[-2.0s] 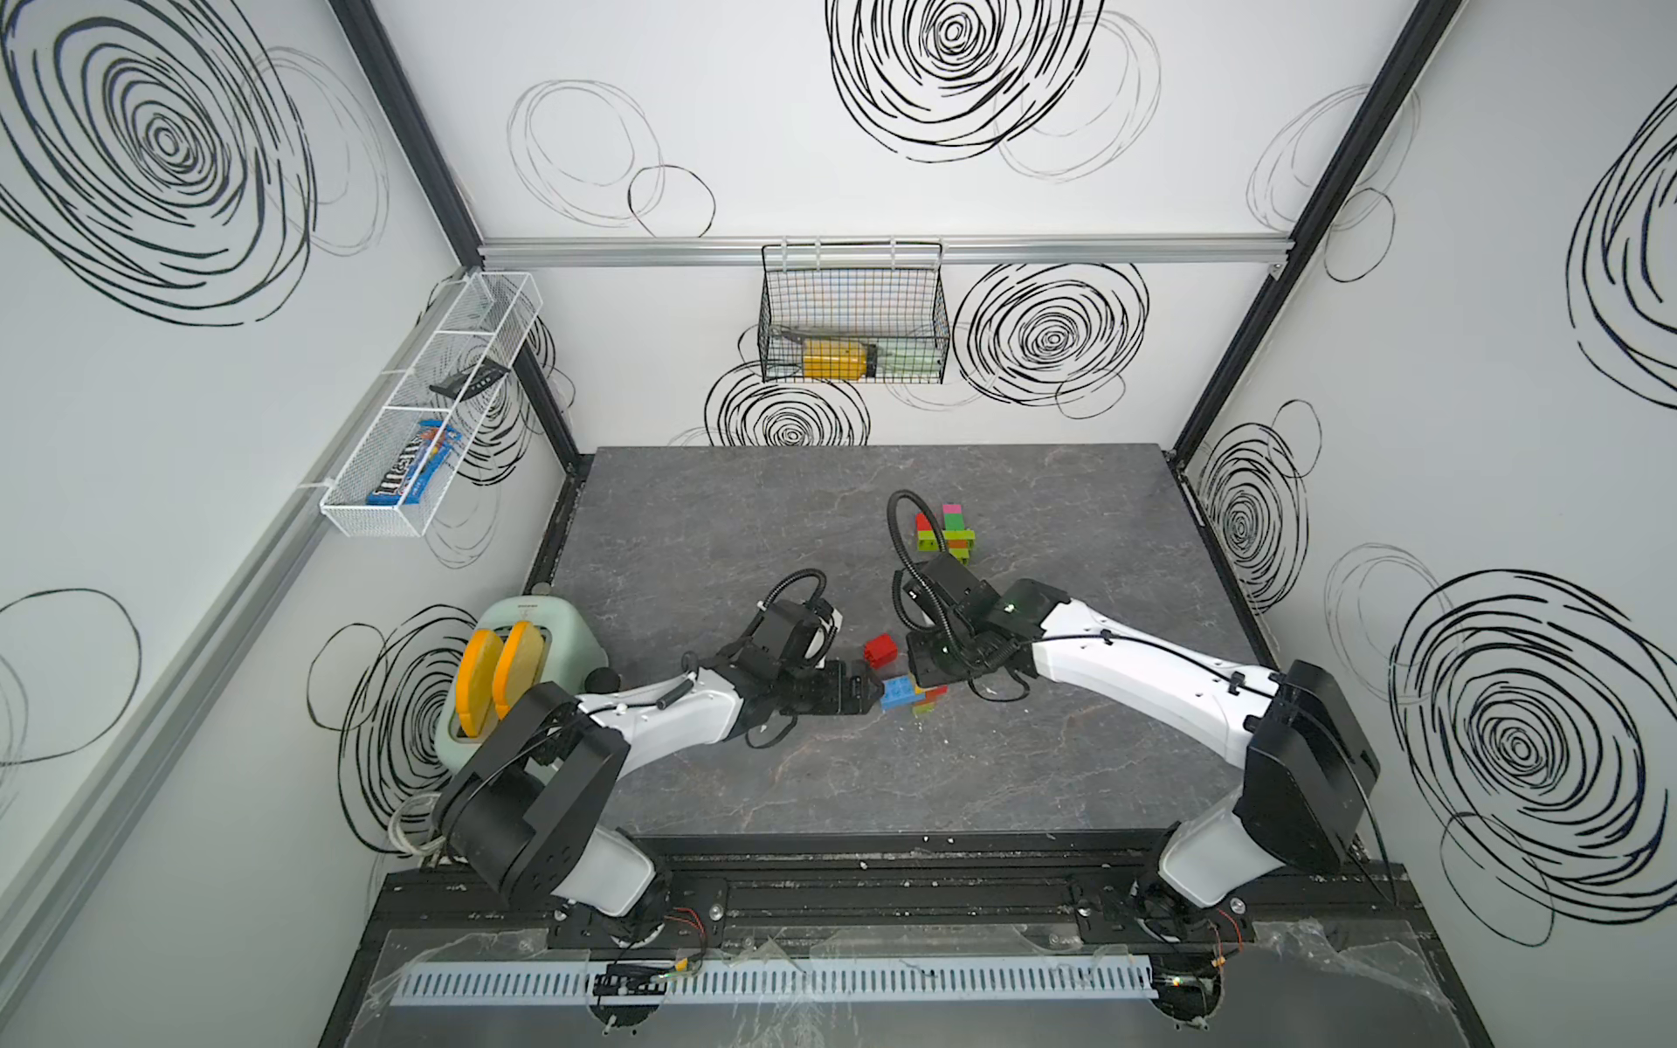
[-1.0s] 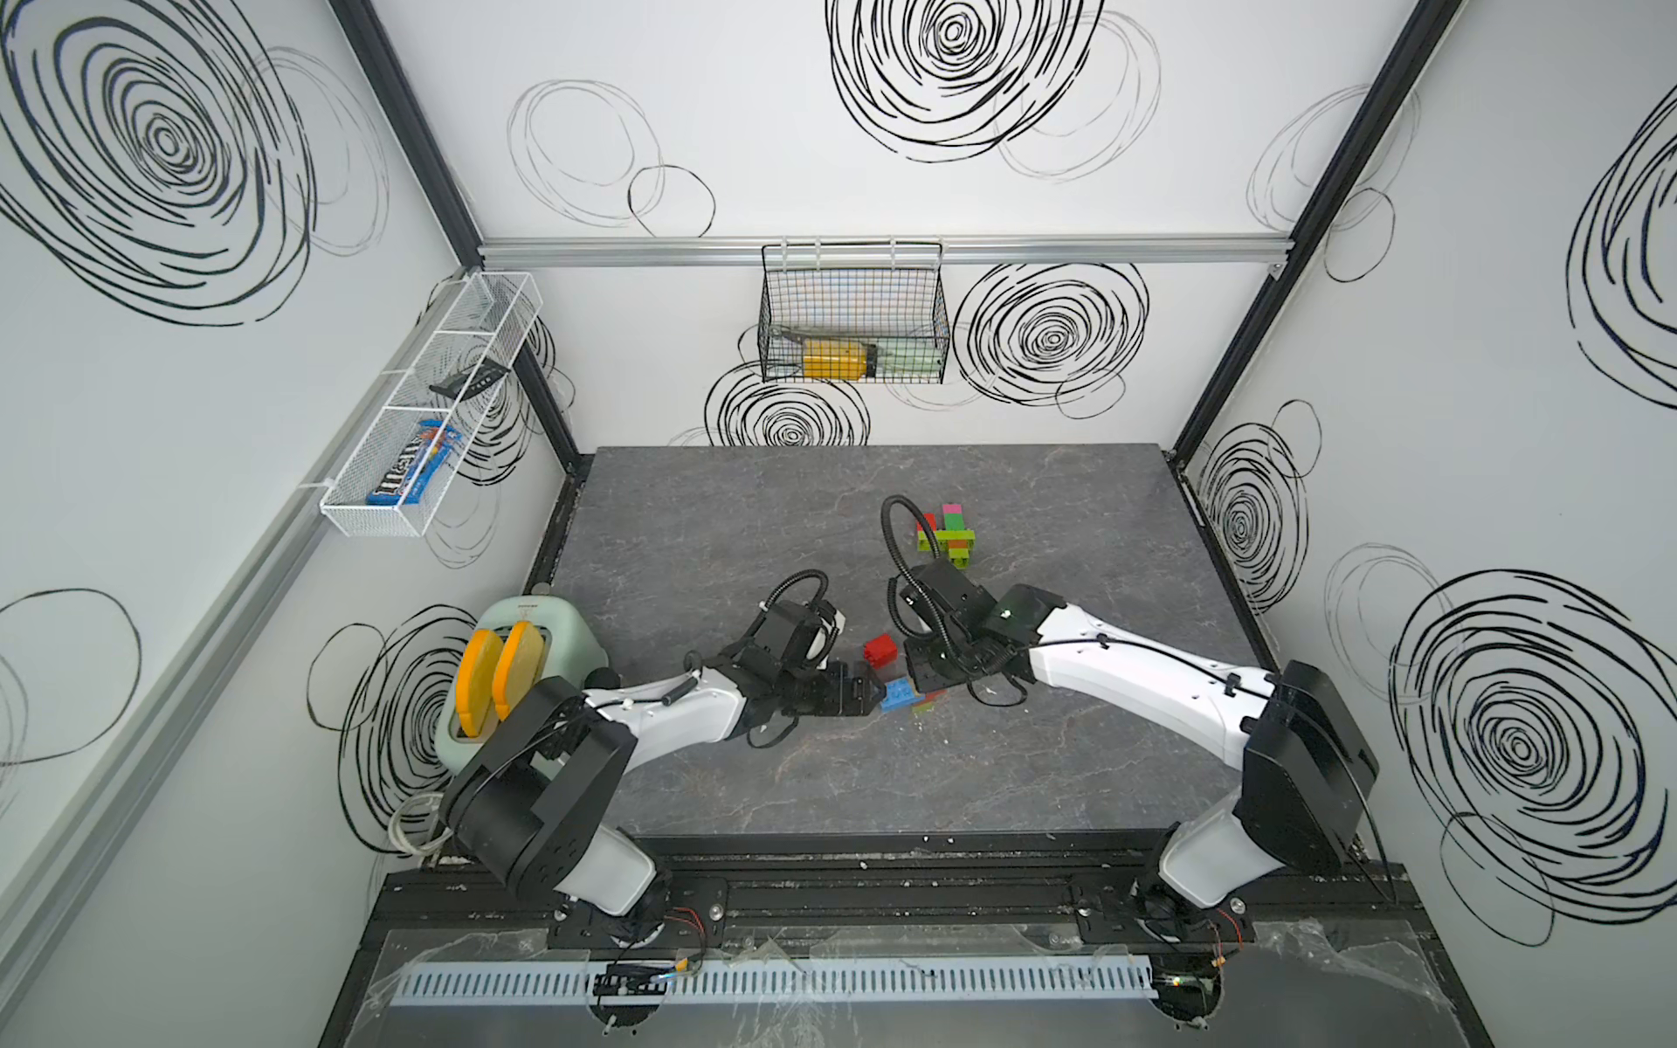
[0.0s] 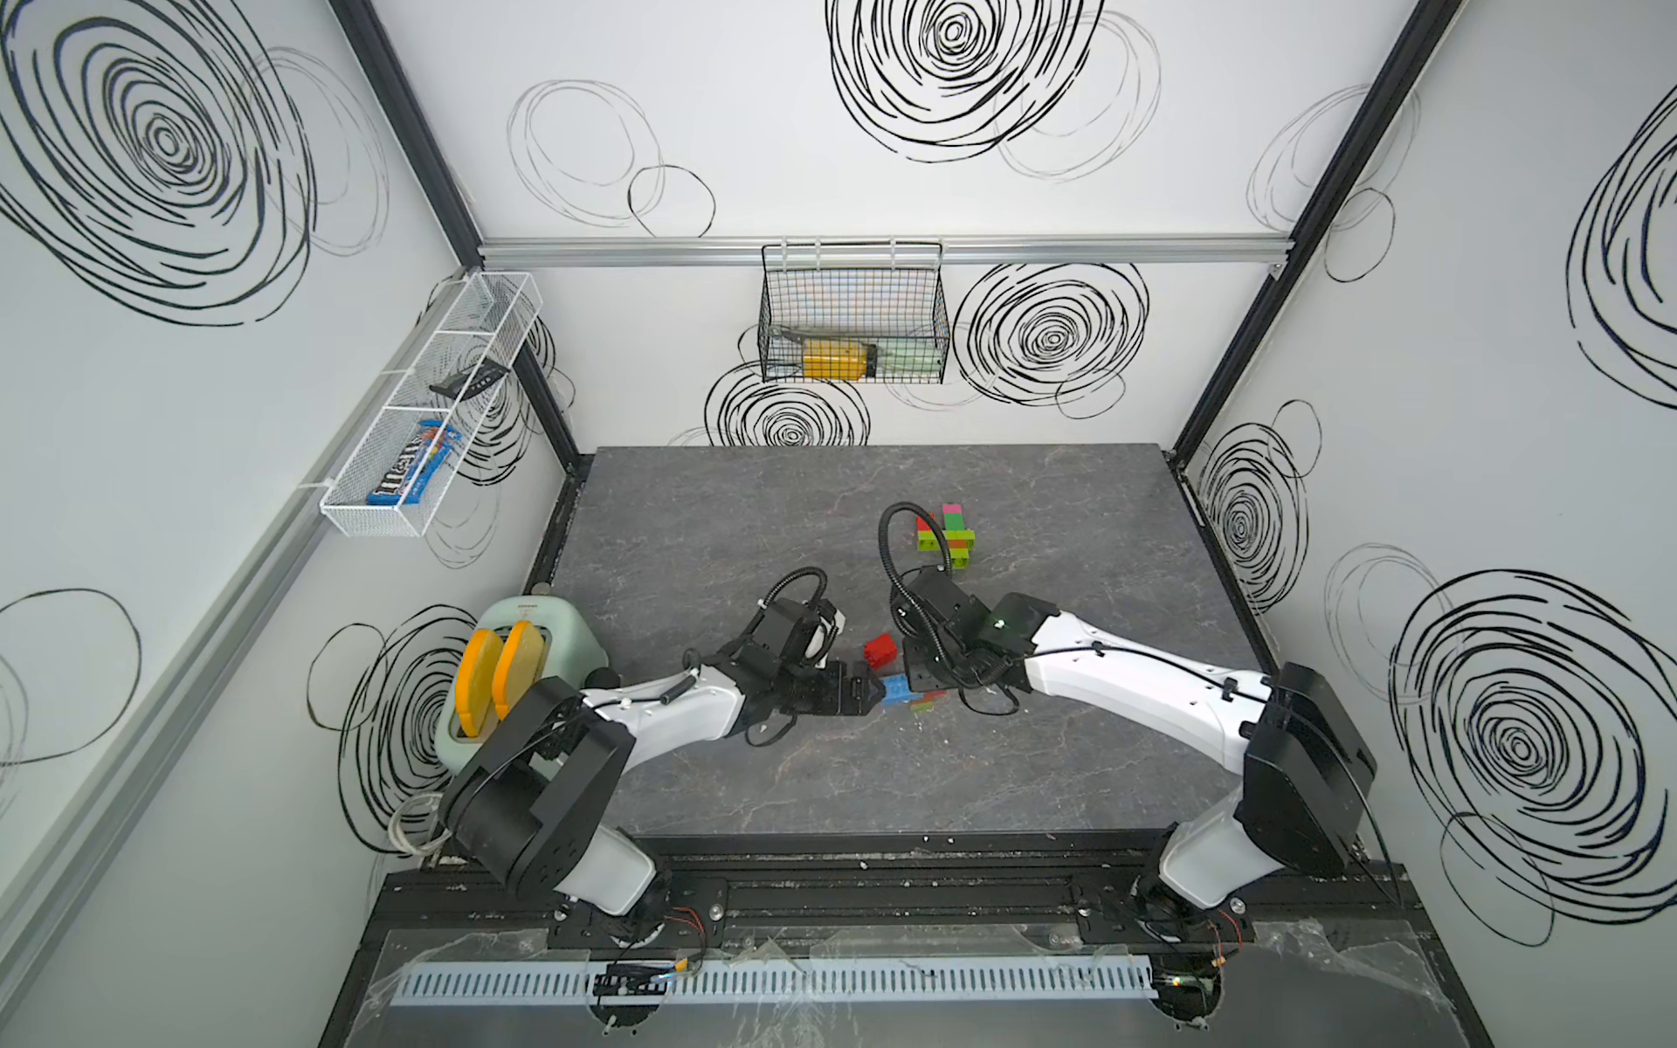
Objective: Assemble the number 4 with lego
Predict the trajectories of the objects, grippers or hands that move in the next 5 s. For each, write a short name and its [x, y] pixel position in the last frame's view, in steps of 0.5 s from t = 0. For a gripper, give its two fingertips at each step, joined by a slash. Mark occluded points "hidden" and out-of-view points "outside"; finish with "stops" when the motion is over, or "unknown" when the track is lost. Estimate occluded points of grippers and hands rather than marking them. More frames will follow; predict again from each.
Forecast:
small red lego brick: [880, 650] [880, 650] [880, 650] [880, 650] [880, 650] [880, 650] [879, 655] [878, 655] [878, 650] [876, 631] [861, 594]
left gripper: [886, 694]/[878, 676] [876, 682]/[868, 660] [865, 669]/[856, 644] [845, 645]/[831, 621] [831, 648]/[816, 625] [813, 653]/[797, 630] [804, 655]/[788, 631] [801, 658]/[783, 634] [799, 660]/[783, 637] [801, 652]/[783, 631] [811, 620]/[782, 595]
right gripper: [914, 689]/[909, 663] [906, 694]/[901, 666] [902, 690]/[894, 661] [923, 631]/[896, 595] [904, 629]/[896, 599] [892, 642]/[894, 615] [889, 659]/[885, 636] [886, 665]/[878, 644] [885, 661]/[877, 640] [881, 642]/[874, 620] [867, 607]/[862, 584]

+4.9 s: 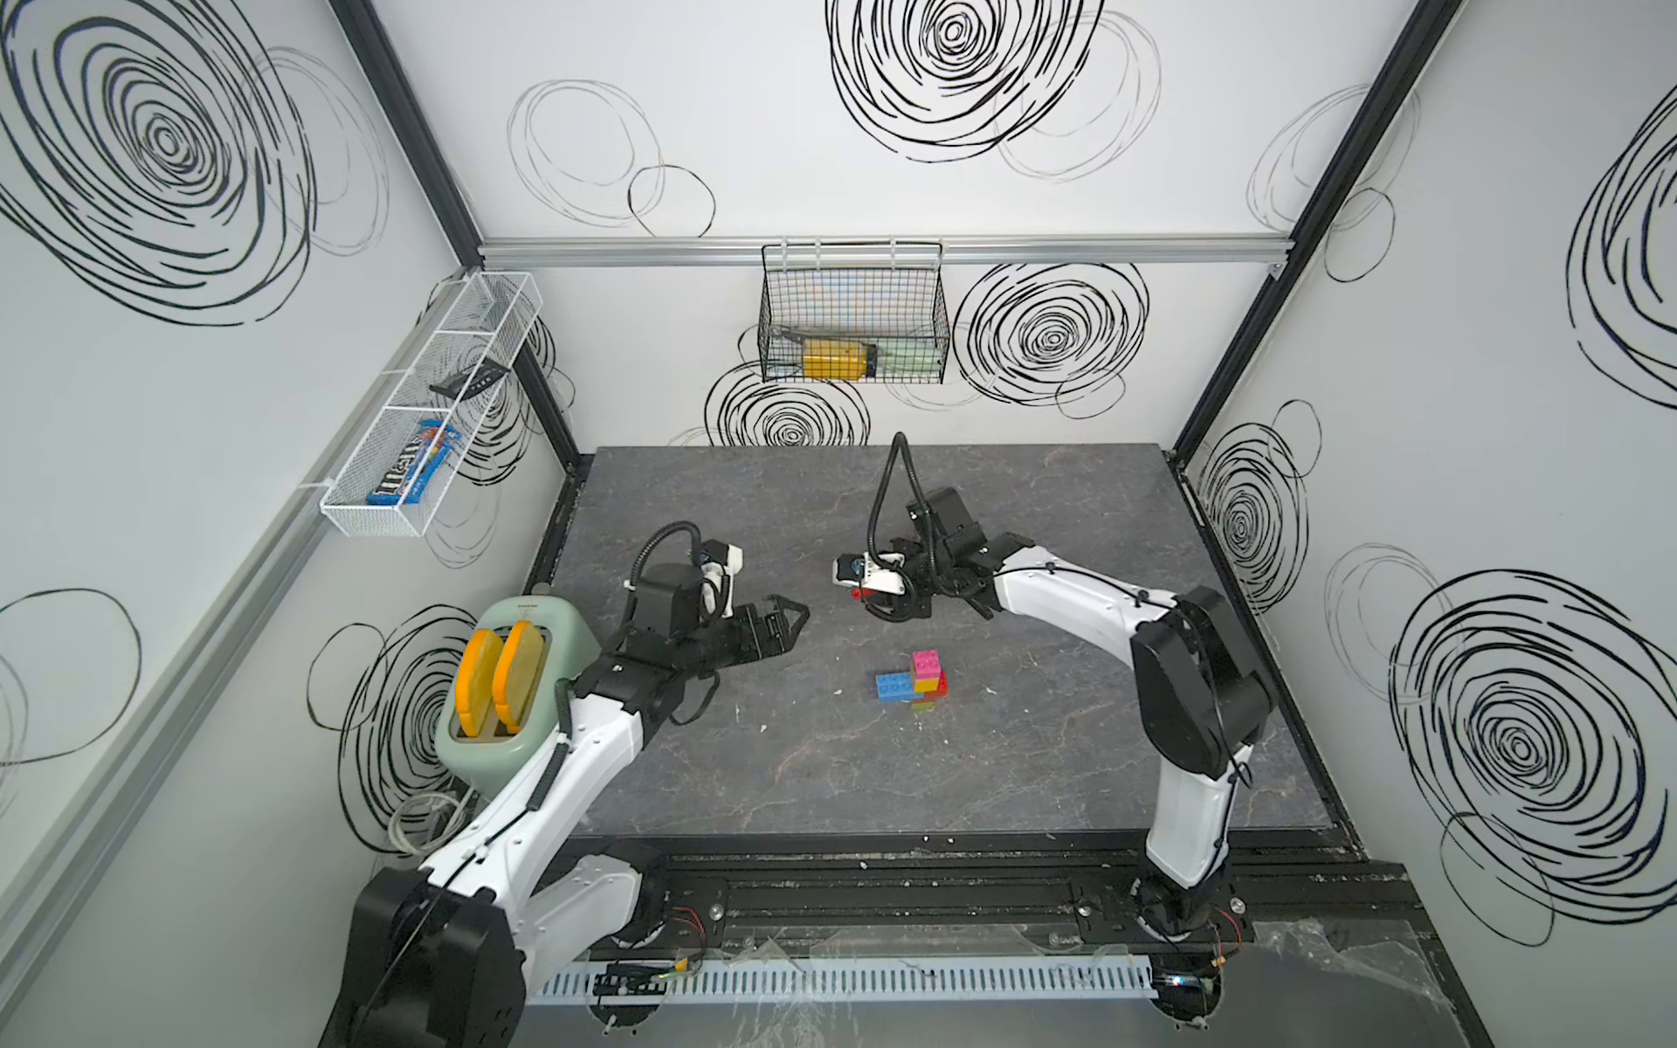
small red lego brick: [865, 592] [839, 609] [822, 616] [814, 616] [802, 613] hidden hidden hidden hidden hidden hidden
left gripper: [810, 618]/[778, 595] [821, 628]/[806, 598] [822, 628]/[816, 602] [820, 626]/[815, 604] [807, 624]/[802, 603] [830, 670]/[827, 649] [839, 671]/[838, 650] [846, 670]/[846, 649] [843, 683]/[841, 661] [846, 693]/[843, 670] [842, 684]/[828, 665]
right gripper: [870, 605]/[865, 582] [846, 620]/[844, 598] [828, 628]/[830, 604] [820, 648]/[825, 592] [873, 597]/[909, 553] [951, 597]/[944, 544] [972, 597]/[961, 544] stops

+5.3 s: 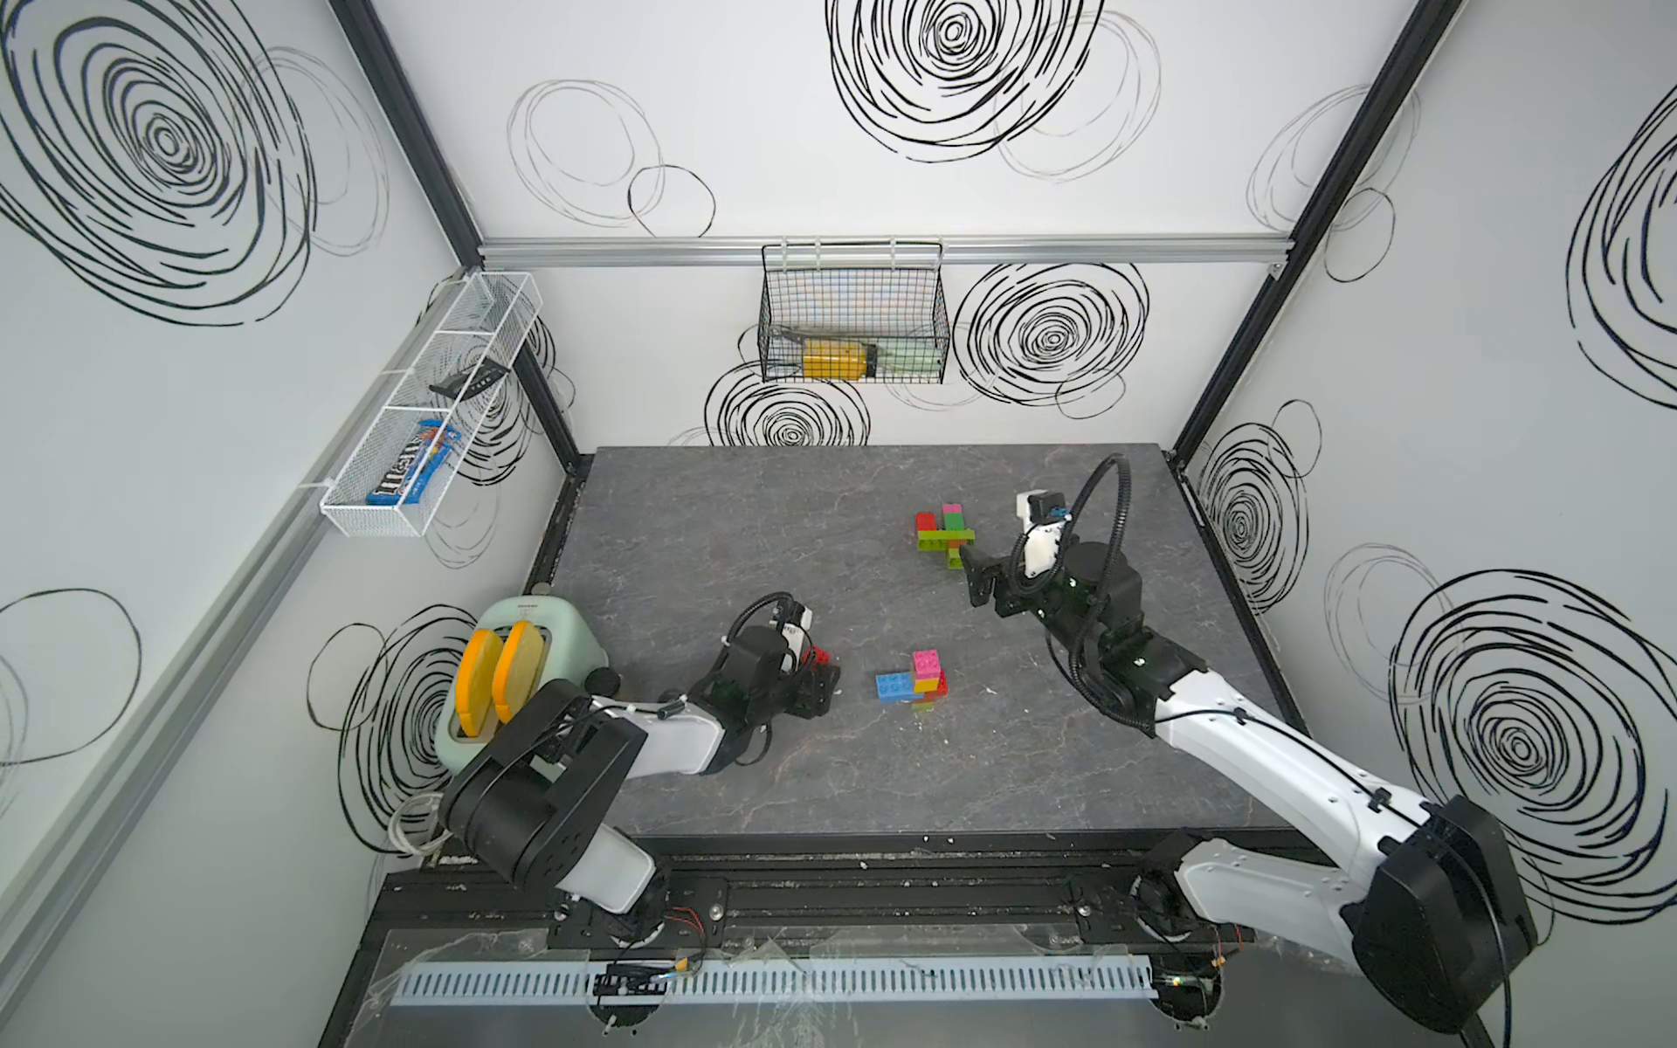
small red lego brick: [818, 660] [820, 660] [823, 660] [825, 660] [827, 660] [826, 639] [819, 621] [835, 636] [844, 643] [856, 649] [855, 658]
left gripper: [836, 676]/[812, 660] [835, 675]/[812, 659] [833, 673]/[812, 658] [835, 672]/[815, 657] [838, 671]/[817, 655] [836, 647]/[815, 634] [829, 627]/[805, 616] [842, 641]/[822, 628] [849, 651]/[831, 635] [861, 657]/[843, 639] [862, 666]/[842, 649]
right gripper: [975, 605]/[962, 550] [976, 607]/[962, 550] [977, 608]/[962, 550] [977, 612]/[959, 556] [977, 617]/[957, 561] [954, 675]/[923, 627] [927, 724]/[898, 680] [932, 713]/[904, 675] [929, 704]/[904, 671] stops

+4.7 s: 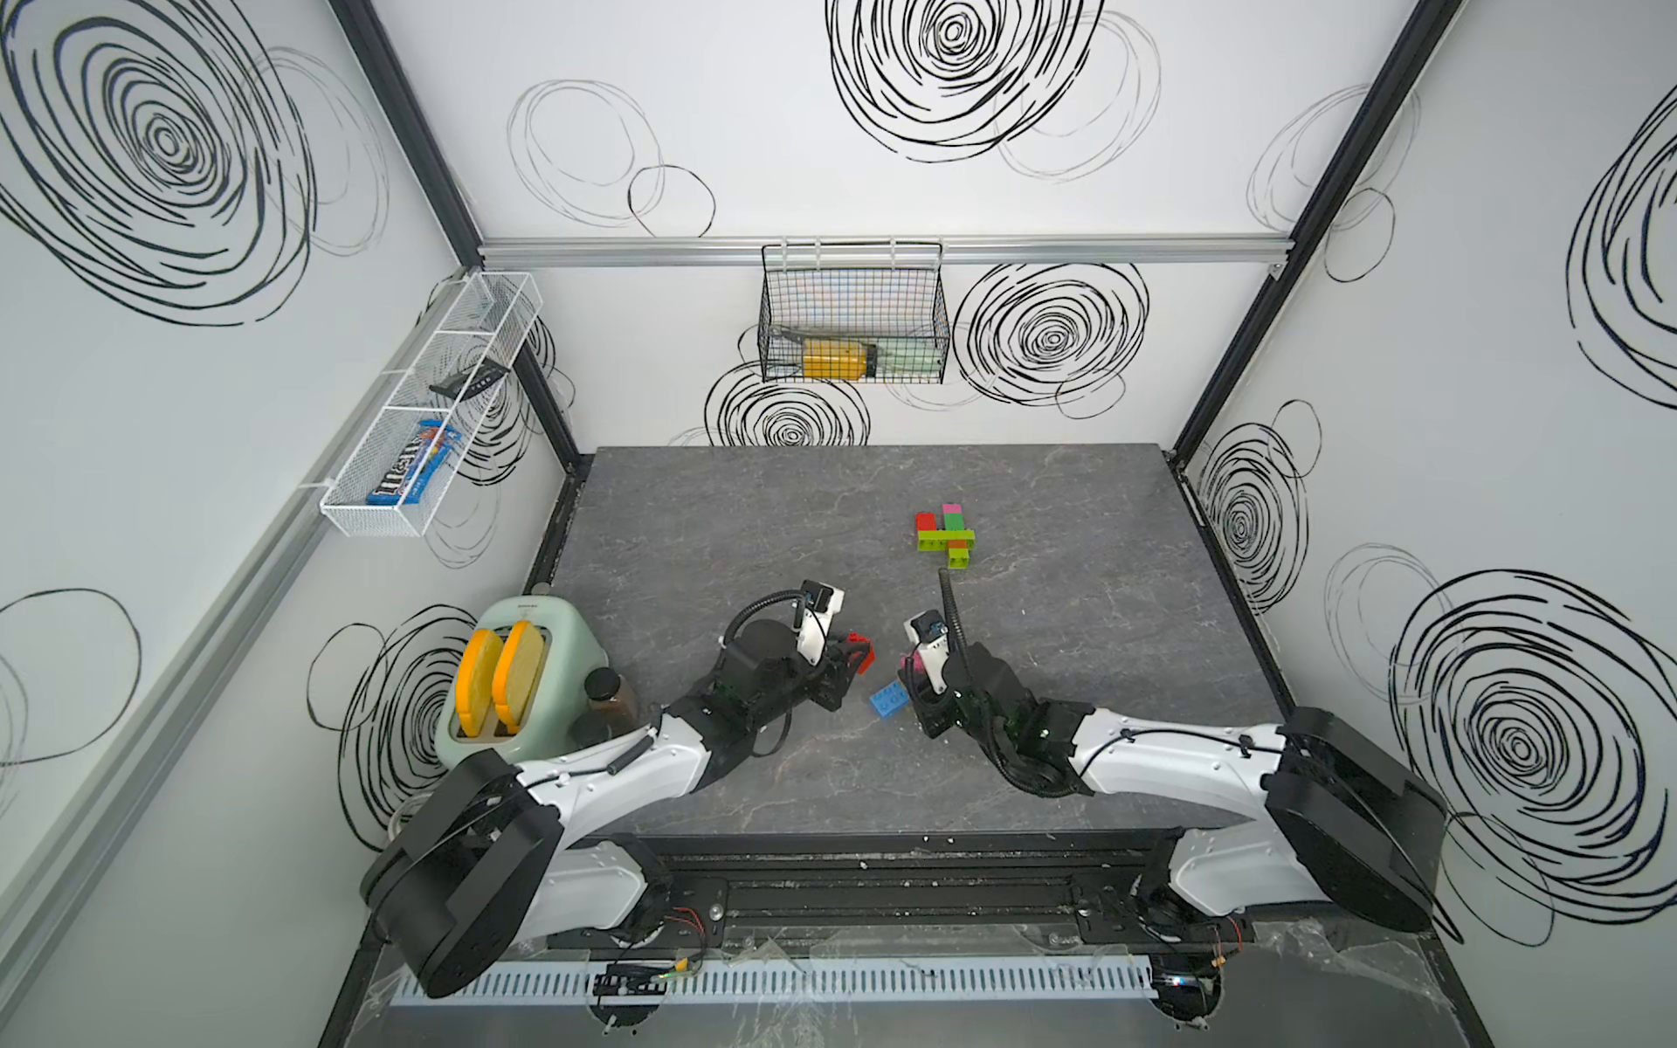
small red lego brick: [859, 652] [851, 662] [854, 684] [865, 697] [870, 688] stops
left gripper: [865, 660]/[846, 642] [860, 670]/[840, 653] [863, 693]/[844, 676] [873, 707]/[854, 689] [877, 700]/[860, 680] stops

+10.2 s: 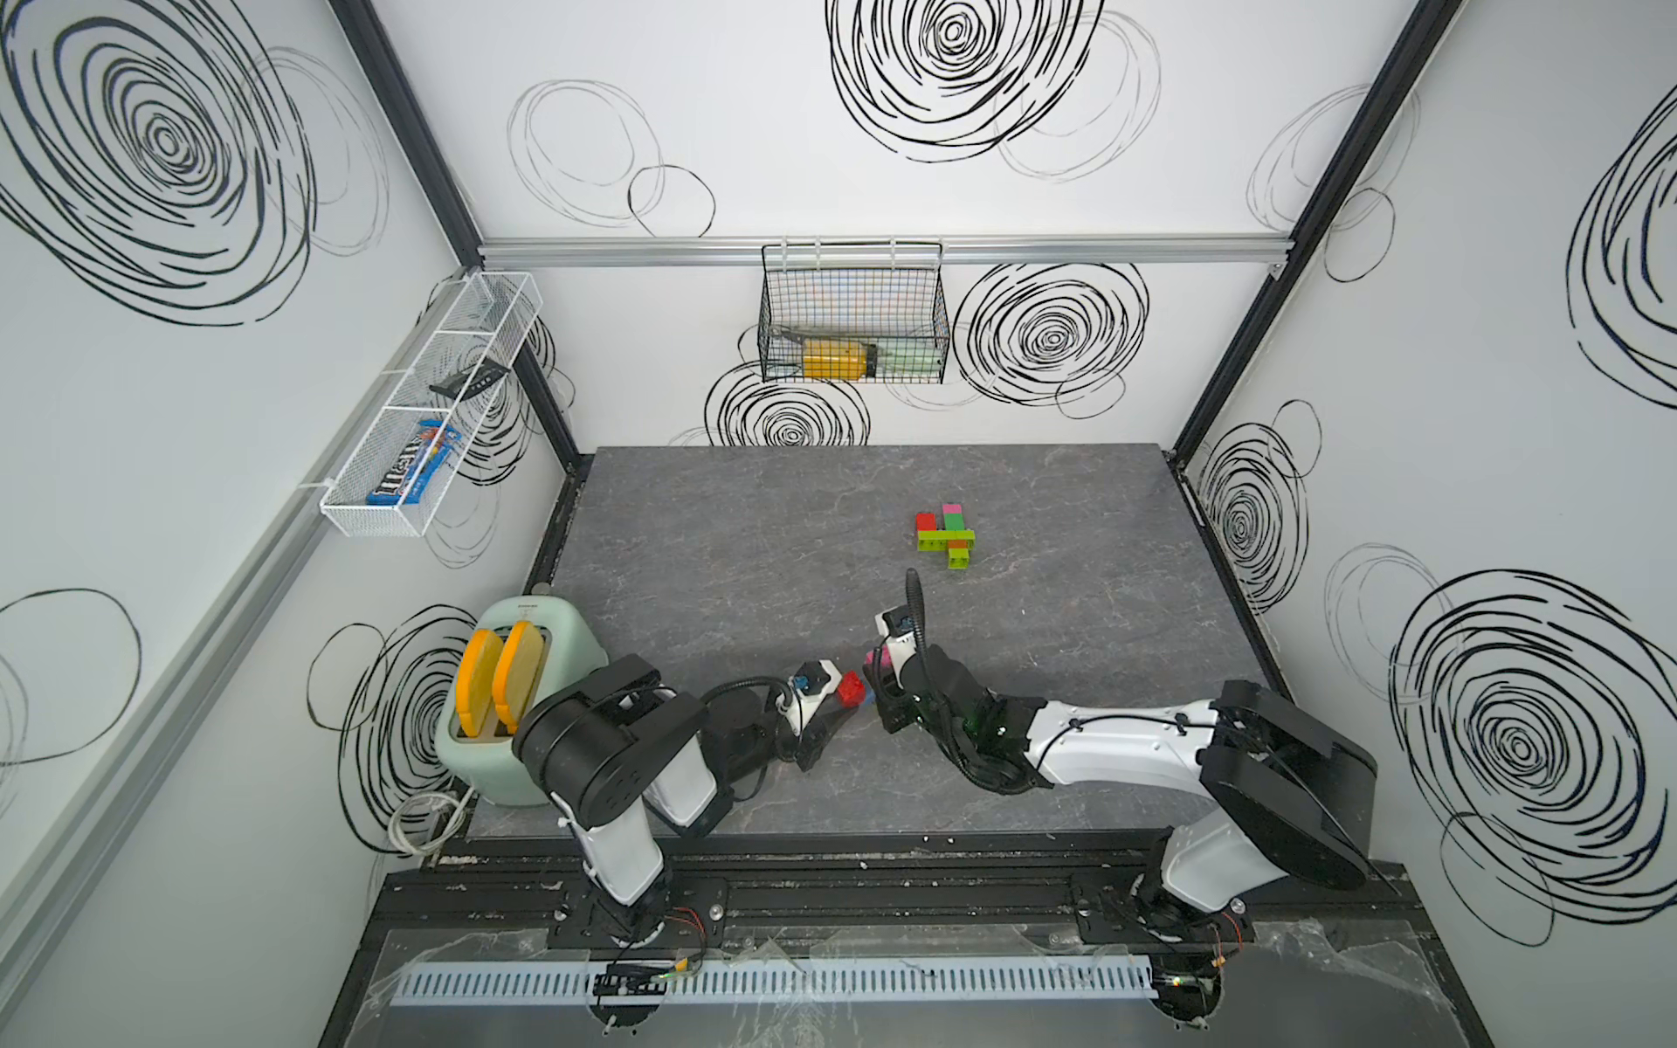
small red lego brick: [849, 689] [849, 689] [846, 689] [846, 689] [849, 684] [858, 661] [886, 604] [892, 569] [873, 535] [859, 526] [842, 522]
blue, pink and yellow lego assembly: [875, 679] [875, 679] [870, 679] [870, 676] [876, 671] [884, 649] [908, 597] [910, 570] [891, 544] [877, 539] [862, 533]
left gripper: [857, 705]/[838, 679] [857, 705]/[838, 679] [854, 705]/[836, 679] [854, 705]/[836, 679] [858, 700]/[839, 674] [868, 676]/[848, 652] [896, 619]/[877, 594] [902, 585]/[882, 561] [880, 553]/[864, 529] [866, 541]/[848, 518] [847, 536]/[831, 514]
right gripper: [891, 697]/[870, 671] [891, 697]/[870, 671] [883, 697]/[859, 668] [880, 700]/[854, 663] [933, 774]/[902, 703] [990, 672]/[967, 621] [1009, 622]/[998, 580] [1017, 616]/[1004, 574] [1036, 620]/[1025, 575] [1029, 626]/[1016, 582] [1025, 626]/[1012, 584]

